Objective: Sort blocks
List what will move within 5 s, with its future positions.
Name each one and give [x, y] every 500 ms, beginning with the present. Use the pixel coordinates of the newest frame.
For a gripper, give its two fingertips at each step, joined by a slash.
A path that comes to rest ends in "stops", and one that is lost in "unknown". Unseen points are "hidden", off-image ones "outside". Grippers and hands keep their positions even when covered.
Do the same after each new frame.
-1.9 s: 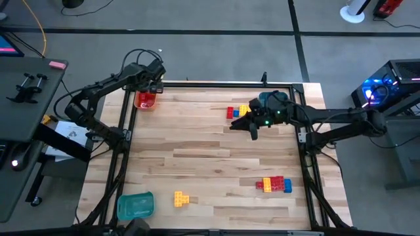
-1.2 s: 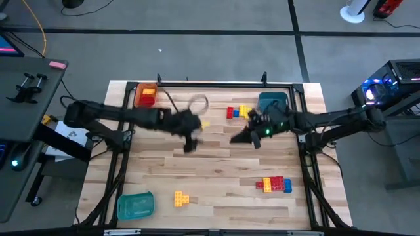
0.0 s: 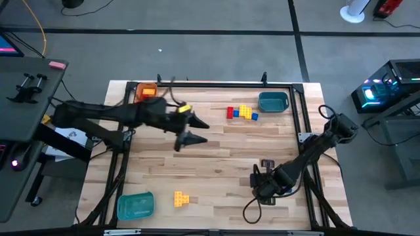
orange bin: [146, 96] [146, 96] [146, 96] [146, 96] [146, 96] [146, 96] [146, 96] [146, 96] [146, 97] [148, 97] [157, 103]
small red block: hidden hidden [242, 176] hidden hidden hidden [216, 149] [211, 147] [207, 147] [209, 152] [210, 153]
robot's left gripper: [209, 128]/[207, 140] [179, 116]/[178, 128] [163, 105]/[163, 117] [165, 106]/[165, 119] [166, 106]/[167, 119] [169, 108]/[170, 120] [159, 91]/[168, 99] [151, 83]/[151, 83] [151, 93]/[151, 93] [153, 98]/[153, 98] [165, 107]/[165, 107]
robot's right gripper: [261, 183]/[261, 183] [252, 175]/[252, 175] [227, 155]/[227, 155] [244, 175]/[246, 171] [241, 179]/[245, 169] [242, 177]/[243, 171] [227, 157]/[227, 157] [208, 139]/[208, 139] [209, 148]/[209, 148] stops

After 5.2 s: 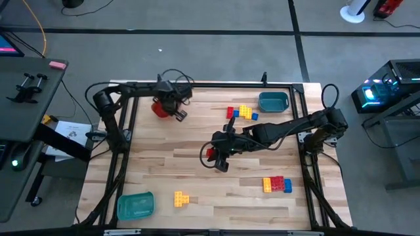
orange bin: [163, 106] [184, 137] [203, 151] stops
small red block: [210, 153] [224, 144] [226, 142] [214, 151] [208, 151] [202, 150] [207, 150] stops
robot's left gripper: [171, 114]/[171, 114] [193, 144]/[193, 144] [207, 134]/[207, 134] [181, 115]/[181, 115] [182, 125]/[182, 125] [187, 125]/[187, 125] [201, 130]/[201, 130] [208, 138]/[208, 141] [206, 142]/[203, 152] stops
robot's right gripper: [211, 150]/[211, 150] [225, 141]/[225, 141] [227, 140]/[227, 140] [212, 153]/[212, 153] [206, 147]/[206, 147] [203, 151]/[204, 147] [215, 139]/[216, 132] [242, 126]/[245, 120] [246, 130]/[249, 124] [244, 133]/[247, 127] [241, 133]/[244, 127]

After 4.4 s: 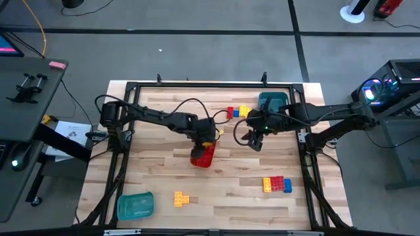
orange bin: [203, 151] [203, 150] [203, 149] [204, 149] [204, 149] [204, 149] [204, 149] [204, 149] [204, 149] [198, 145] [182, 127]
small red block: [209, 150] [209, 150] [209, 149] [208, 148] [206, 147] [206, 147] [206, 147] [206, 147] hidden [199, 142] [184, 125]
long orange-yellow block: [205, 145] [205, 144] [205, 144] [187, 157] [163, 175] [150, 191] [138, 208] [135, 206] stops
robot's left gripper: [208, 140]/[206, 149] [205, 141]/[205, 148] [205, 142]/[205, 145] [207, 136]/[206, 140] [169, 166]/[168, 170] [135, 207]/[135, 211] [138, 197]/[138, 209] [196, 137]/[197, 143] [215, 145]/[215, 145] [196, 142]/[196, 142] [178, 123]/[178, 123]
robot's right gripper: [245, 133]/[247, 126] [241, 133]/[244, 127] [241, 133]/[243, 126] [240, 132]/[242, 126] [235, 128]/[237, 121] [233, 123]/[235, 117] [233, 123]/[235, 117] [233, 130]/[235, 123] [235, 128]/[236, 125] stops

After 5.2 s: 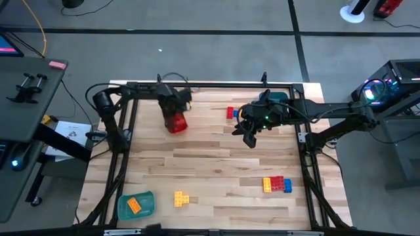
orange bin: [174, 119] [162, 108] [155, 102] [152, 100] [150, 98] [150, 99] [151, 100] [150, 101] [149, 101] stops
small red block: [176, 116] [164, 106] [156, 100] hidden hidden hidden hidden hidden hidden [152, 100] [152, 100]
robot's left gripper: [169, 113]/[169, 113] [148, 94]/[148, 94] [175, 93]/[175, 93] [171, 104]/[171, 104] [162, 114]/[162, 114] [165, 97]/[165, 97] [168, 99]/[168, 99] [159, 108]/[159, 108] [172, 127]/[172, 127] [189, 165]/[189, 165] [187, 194]/[186, 204]
robot's right gripper: [235, 128]/[235, 128] [235, 130]/[235, 130] [235, 130]/[235, 130] [235, 131]/[235, 131] [235, 131]/[235, 131] [234, 130]/[234, 130] [234, 130]/[234, 130] [234, 130]/[234, 130] [234, 130]/[234, 130] [234, 138]/[234, 138] [243, 160]/[243, 160]

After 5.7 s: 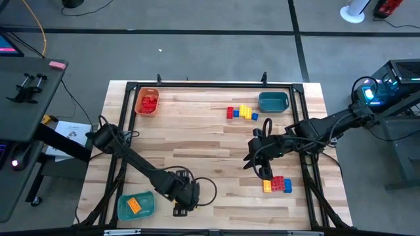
robot's left gripper: [187, 190]/[187, 203] [190, 191]/[189, 205] [187, 190]/[186, 204] [187, 188]/[186, 201] [186, 186]/[186, 191] [162, 187]/[163, 192] [138, 206]/[140, 211] [149, 190]/[150, 201] [172, 138]/[175, 144] [182, 105]/[184, 106] [186, 77]/[189, 78]
robot's right gripper: [245, 161]/[245, 161] [245, 161]/[245, 161] [244, 160]/[244, 160] [244, 159]/[244, 159] [244, 158]/[244, 158] [242, 156]/[242, 156] [242, 156]/[242, 156] [234, 152]/[234, 152] [235, 118]/[235, 117] [241, 105]/[249, 102] [247, 101]/[249, 100]

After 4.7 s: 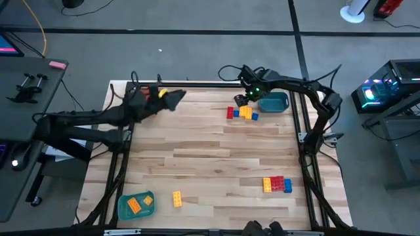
long yellow block: [243, 111] [243, 112] [242, 114] [242, 123] [244, 134] [245, 139] stops
robot's left gripper: [183, 90]/[186, 91] [182, 67]/[186, 68] [181, 69]/[185, 71] [181, 73]/[185, 74] [182, 73]/[185, 75] [182, 73]/[185, 75] [182, 73]/[185, 75] [183, 75]/[186, 77] [183, 75]/[186, 77] [183, 75]/[186, 77] [191, 94]/[191, 96]
robot's right gripper: [242, 104]/[250, 101] [249, 101]/[249, 101] [247, 106]/[247, 106] [245, 116]/[245, 116] [244, 128]/[244, 128] [236, 130]/[236, 130] [251, 135]/[251, 135] [246, 136]/[251, 131] [245, 139]/[253, 133] [245, 141]/[253, 136] [249, 139]/[250, 139]

